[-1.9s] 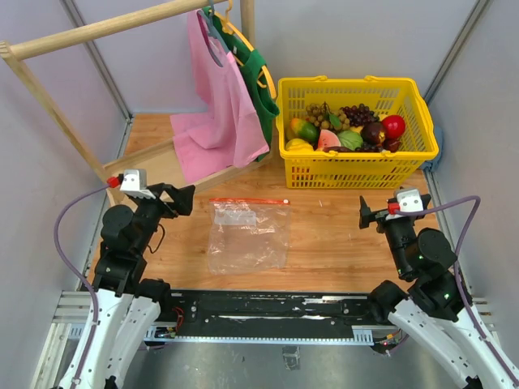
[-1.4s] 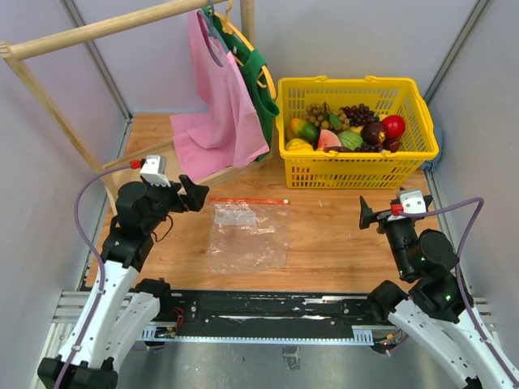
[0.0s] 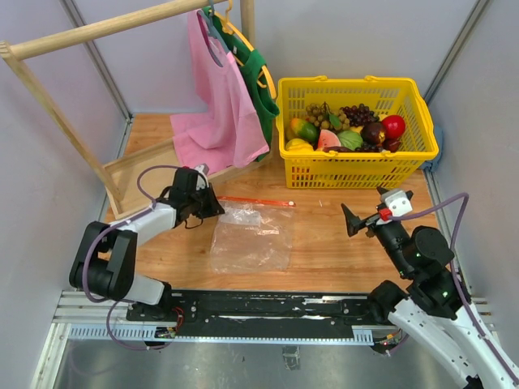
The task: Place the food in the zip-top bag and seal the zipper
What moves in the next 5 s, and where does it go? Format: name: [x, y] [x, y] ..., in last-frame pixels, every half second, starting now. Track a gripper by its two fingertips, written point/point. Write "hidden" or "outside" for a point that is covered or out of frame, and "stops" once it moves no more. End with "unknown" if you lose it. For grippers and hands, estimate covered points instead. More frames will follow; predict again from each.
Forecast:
clear zip-top bag with orange zipper: [253, 235] [245, 207] [242, 206] [246, 214] [247, 218] [250, 214] [256, 207] [256, 207] [255, 207] stops
robot's left gripper: [224, 211]/[224, 211] [234, 178]/[234, 178] [239, 182]/[239, 182] [239, 197]/[239, 197] [239, 197]/[239, 197] [240, 197]/[240, 197] [226, 179]/[240, 189] [241, 197]/[257, 200] [252, 202]/[271, 201] [253, 199]/[260, 198] [258, 208]/[258, 208]
robot's right gripper: [342, 203]/[375, 186] [326, 200]/[355, 178] [294, 194]/[315, 166] [275, 197]/[285, 174] [269, 211]/[276, 191] [268, 211]/[269, 208] [273, 204]/[273, 203] [273, 206]/[274, 206] [267, 206]/[268, 206] stops

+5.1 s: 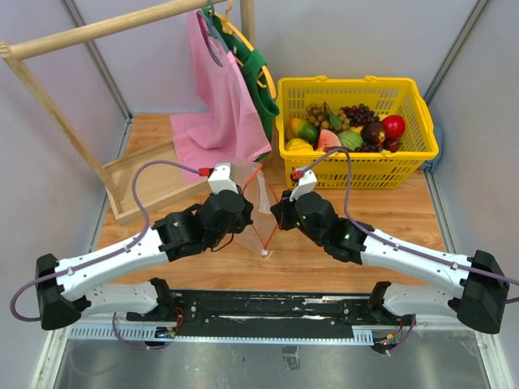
clear zip-top bag with orange zipper: [251, 207] [250, 212] [249, 216] [245, 212] [245, 211] [243, 211] [241, 211] [240, 211] [241, 210] stops
yellow bell pepper: [299, 148] [299, 148] [299, 148] [299, 148] [299, 148] [299, 148] [299, 148] [302, 149] [307, 150] [313, 146] [305, 152]
robot's left gripper: [252, 204]/[252, 204] [233, 211]/[233, 211] [248, 212]/[248, 212] [255, 205]/[255, 205] [256, 204]/[256, 204] [254, 205]/[254, 205] [252, 204]/[252, 204] [253, 205]/[253, 205] [253, 206]/[253, 206] [255, 202]/[255, 202] [257, 200]/[257, 200]
robot's right gripper: [272, 207]/[272, 207] [279, 209]/[280, 209] [277, 201]/[290, 195] [306, 151]/[326, 145] [319, 132]/[344, 127] [315, 147]/[338, 140] [310, 146]/[329, 135] [292, 161]/[303, 147] [299, 171]/[307, 159] [305, 150]/[319, 138] [292, 158]/[309, 148]

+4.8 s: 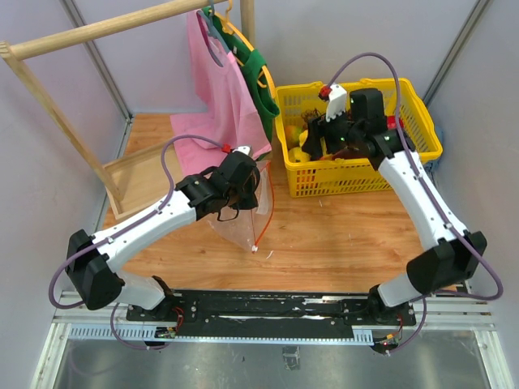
clear zip-top bag with orange zipper: [242, 207] [243, 206] [243, 210] [240, 219] [239, 218] [242, 209] [242, 211] [235, 221] [229, 228] stops
yellow bell pepper: [314, 141] [287, 174] [270, 194] [270, 199] [270, 207] [273, 207] [273, 208] [267, 218] [259, 231] [262, 223] [257, 226]
robot's left gripper: [256, 201]/[256, 201] [257, 198]/[257, 198] [258, 199]/[258, 199] [262, 206]/[262, 206] [266, 203]/[266, 203] [275, 204]/[275, 204] [270, 211]/[270, 211] [266, 217]/[266, 217] [260, 211]/[260, 211] [255, 211]/[255, 211] [255, 213]/[255, 213]
robot's right gripper: [303, 148]/[320, 138] [266, 193]/[280, 181] [261, 198]/[277, 189] [259, 209]/[272, 197] [258, 227]/[265, 208] [258, 219]/[268, 200] [261, 218]/[271, 198] [255, 234]/[260, 211] [252, 243]/[253, 218] [257, 235]/[260, 210] [253, 239]/[255, 213]

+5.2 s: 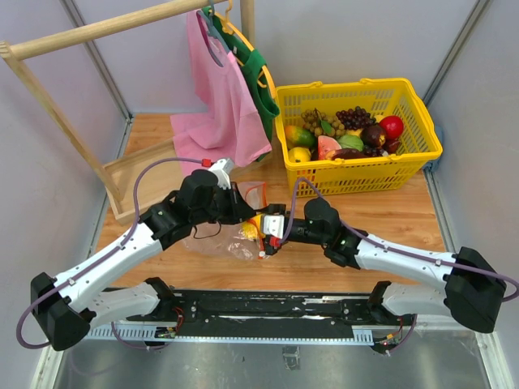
clear zip-top bag with orange zipper: [228, 224] [245, 216] [261, 219] [250, 214] [245, 207] stops
yellow bell pepper: [255, 228] [258, 224] [270, 221] [245, 219] [238, 211] stops
dark purple apple: [373, 135] [373, 135] [373, 135] [373, 135] [373, 135] hidden [373, 135] [372, 136] [372, 135] [371, 129] [350, 134]
robot's left gripper: [256, 213]/[256, 213] [272, 220]/[272, 220] [264, 214]/[264, 214] [251, 205]/[251, 205] [245, 200]/[245, 200] stops
robot's right gripper: [251, 236]/[252, 212] [252, 229]/[256, 206] [258, 226]/[265, 197] [259, 210]/[271, 180] [292, 159]/[316, 138] [348, 141]/[376, 133] [367, 134]/[391, 135] [360, 133]/[382, 139] [360, 132]/[378, 137] [363, 125]/[383, 128] [337, 133]/[358, 128]

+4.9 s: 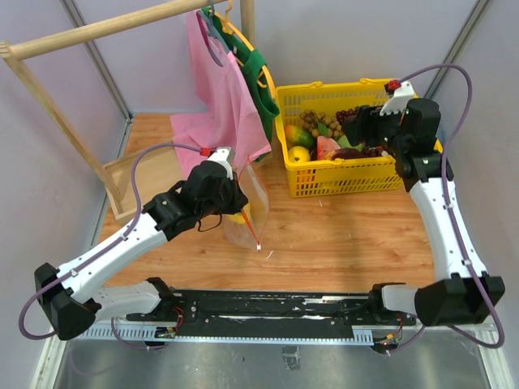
clear zip-top bag with orange zipper: [246, 207] [246, 206] [249, 207] [243, 212] [245, 211] [249, 211] [252, 210] [262, 198] [256, 201] [246, 201] [250, 201]
yellow bell pepper: [238, 212] [241, 211] [244, 212] [233, 219] [235, 216] [239, 217] [243, 216] [263, 194] [252, 205] [243, 215] [243, 213]
dark purple apple: [357, 130] [303, 161] [263, 185] [260, 201] [261, 211] [247, 232] [249, 232] [269, 216] [259, 223] [250, 228] [252, 227]
robot's right gripper: [344, 127]/[366, 124] [288, 169]/[305, 154] [249, 199]/[261, 177] [252, 209]/[264, 189] [250, 224]/[256, 200] [257, 222]/[267, 193] [262, 194]/[278, 178] [268, 172]/[268, 171] [274, 180]/[279, 175] [287, 162]/[306, 147] [352, 131]/[378, 128]

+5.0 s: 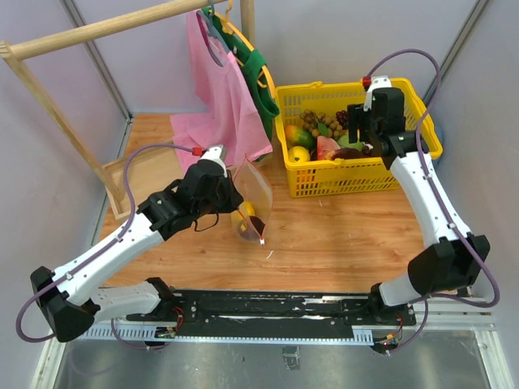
yellow bell pepper: [243, 213] [244, 213] [246, 213] [246, 213] [245, 213] [244, 211] [241, 201] [245, 204] [246, 206] [246, 209] [239, 217]
bright red apple: hidden hidden hidden hidden [387, 127] [385, 122] [372, 124] [324, 147] [273, 177] [257, 190] [260, 206]
robot's right gripper: [355, 130]/[380, 127] [377, 125]/[401, 130] [380, 118]/[403, 127] [378, 120]/[402, 129] [378, 123]/[399, 129] [378, 112]/[402, 117] [359, 114]/[384, 116] [298, 143]/[320, 132] [255, 192]/[266, 167] [244, 201]/[254, 178] [246, 201]/[257, 175]

